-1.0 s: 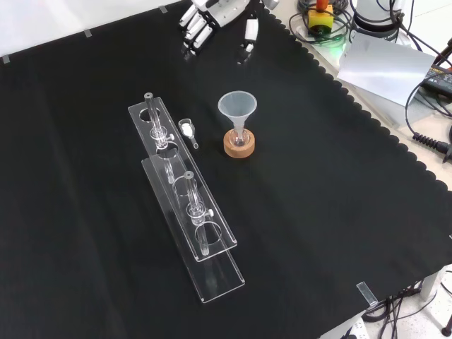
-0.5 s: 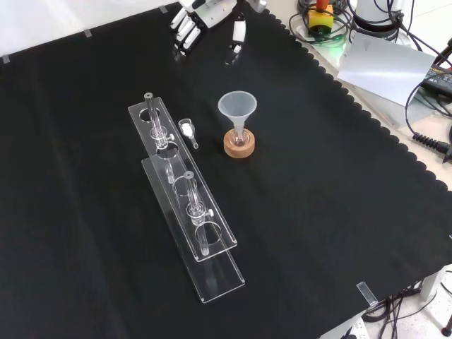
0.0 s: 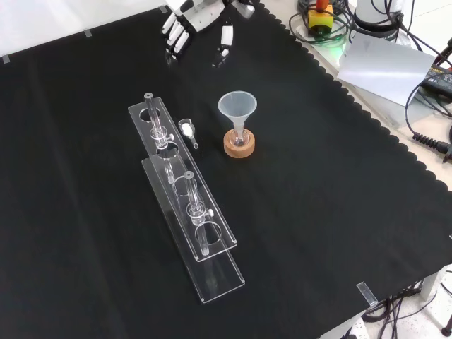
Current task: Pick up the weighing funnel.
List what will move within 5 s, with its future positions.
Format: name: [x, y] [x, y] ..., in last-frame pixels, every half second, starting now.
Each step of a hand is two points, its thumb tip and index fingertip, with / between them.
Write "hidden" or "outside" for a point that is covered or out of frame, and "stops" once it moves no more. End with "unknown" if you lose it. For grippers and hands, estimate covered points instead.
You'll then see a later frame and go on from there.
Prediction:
white and black robot hand: [215, 66]/[169, 64] [208, 80]/[165, 79] [204, 94]/[164, 95] [202, 106]/[165, 109] [201, 116]/[166, 118] [201, 120]/[167, 123] [201, 122]/[168, 126] [200, 125]/[169, 129] stops

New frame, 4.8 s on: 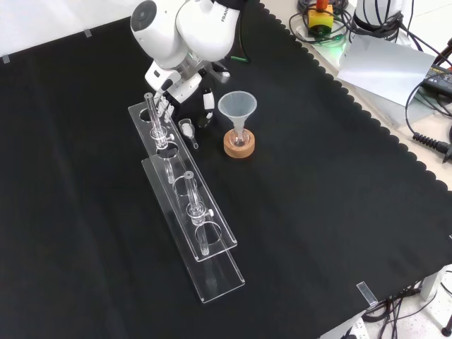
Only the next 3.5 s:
small glass weighing funnel with white powder: [188, 131] [188, 131] [188, 131] [188, 131] [190, 132] [189, 129] [186, 120] [184, 101]
white and black robot hand: [199, 126]/[170, 131] [199, 127]/[172, 132] [199, 130]/[174, 134] [198, 130]/[174, 134] [199, 130]/[177, 134] [198, 127]/[176, 131] [195, 118]/[173, 122] [193, 100]/[171, 103]

